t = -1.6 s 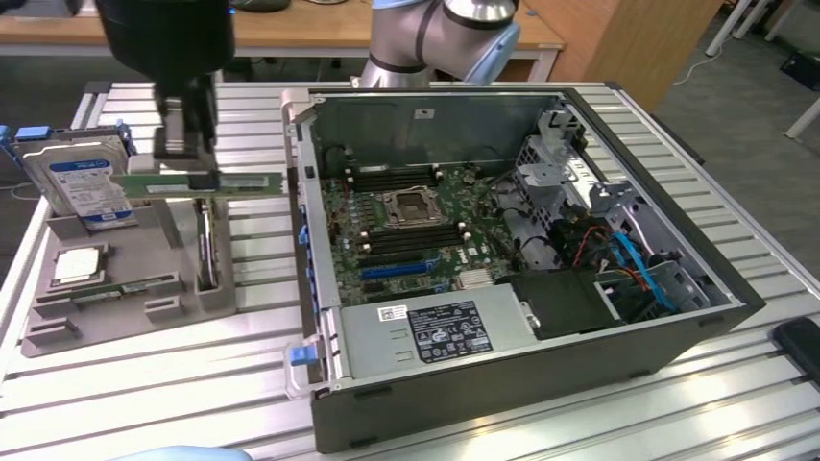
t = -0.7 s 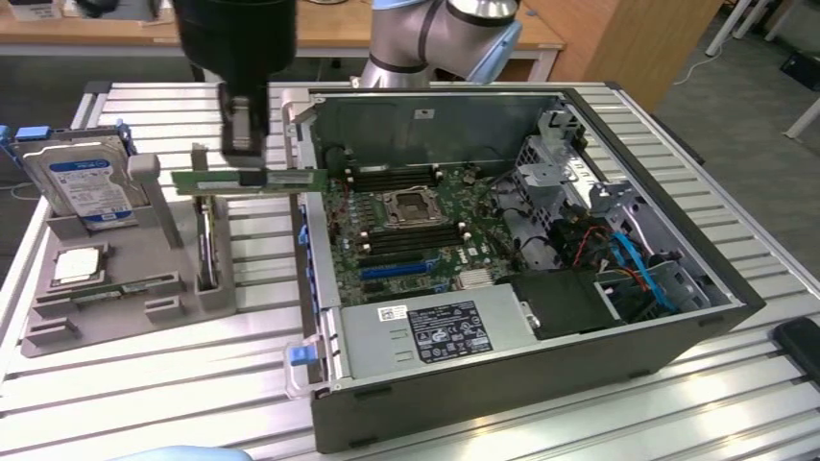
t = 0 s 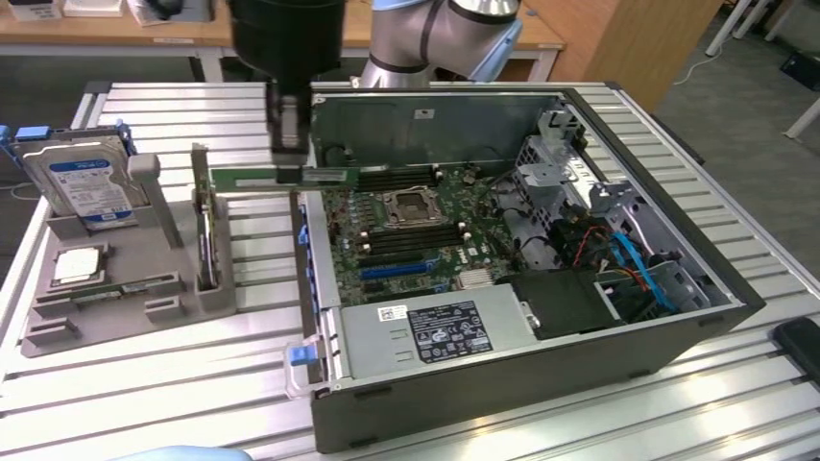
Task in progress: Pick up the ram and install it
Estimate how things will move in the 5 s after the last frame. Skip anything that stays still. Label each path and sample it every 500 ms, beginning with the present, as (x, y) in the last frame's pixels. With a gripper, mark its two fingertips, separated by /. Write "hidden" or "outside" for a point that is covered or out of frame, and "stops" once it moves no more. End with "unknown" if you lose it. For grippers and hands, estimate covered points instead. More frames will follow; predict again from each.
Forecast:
green RAM stick: (284, 179) (308, 178) (336, 176) (358, 174) (378, 173) (398, 172) (414, 171) (428, 170) (442, 170) (454, 169) (454, 169)
gripper: (290, 176)/(290, 179) (314, 175)/(314, 177) (337, 173)/(338, 176) (360, 172)/(361, 174) (383, 170)/(383, 172) (404, 169)/(404, 171) (425, 167)/(425, 169) (445, 166)/(446, 168) (457, 165)/(458, 167) stops

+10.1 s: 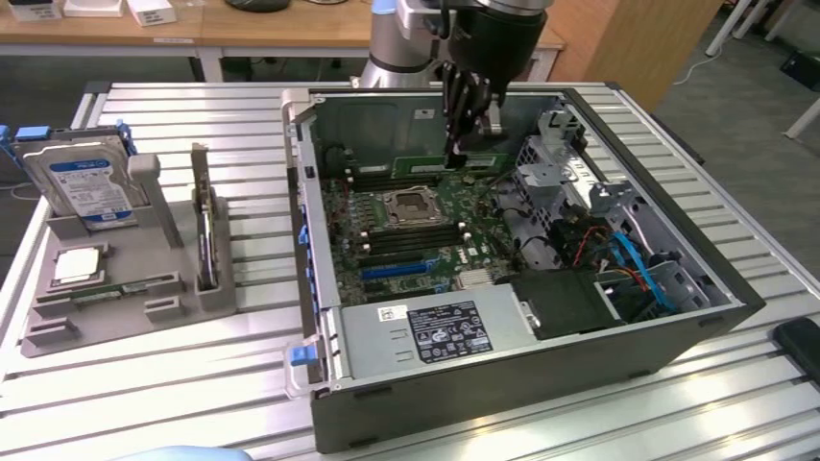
green RAM stick: (448, 166) (446, 171) (444, 174) (443, 177) (441, 182) (438, 188) (437, 194) (437, 196) (437, 197) (436, 201) (435, 205)
gripper: (451, 162)/(452, 164) (449, 166)/(450, 168) (447, 170)/(448, 172) (444, 175)/(445, 177) (443, 179)/(443, 181) (441, 185)/(442, 187) (439, 189)/(440, 191) (438, 193)/(439, 195) (438, 193)/(439, 195) (438, 196)/(439, 197) (437, 200)/(437, 202)

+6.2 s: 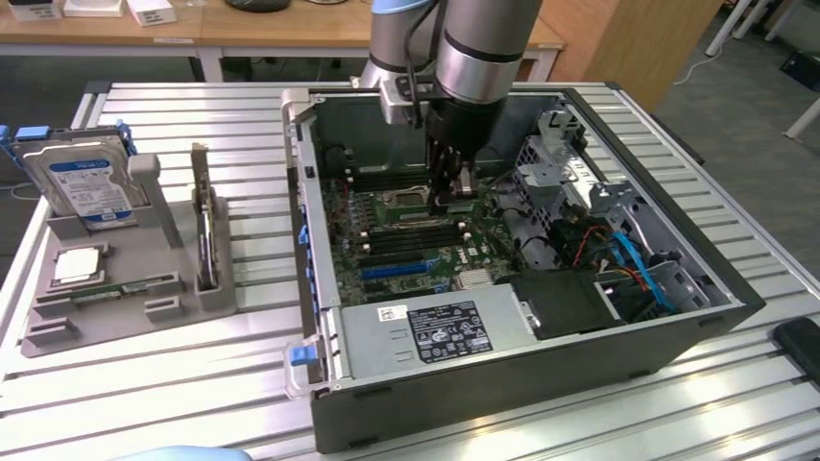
green RAM stick: (433, 214) (432, 215) (430, 217) (429, 218) (427, 220) (424, 223) (422, 225) stops
gripper: (435, 210)/(435, 212) (434, 213)/(435, 215) (435, 218)/(435, 220) (432, 217)/(433, 219) (427, 218)/(427, 219) (424, 220)/(424, 222) (422, 222)/(423, 224) stops

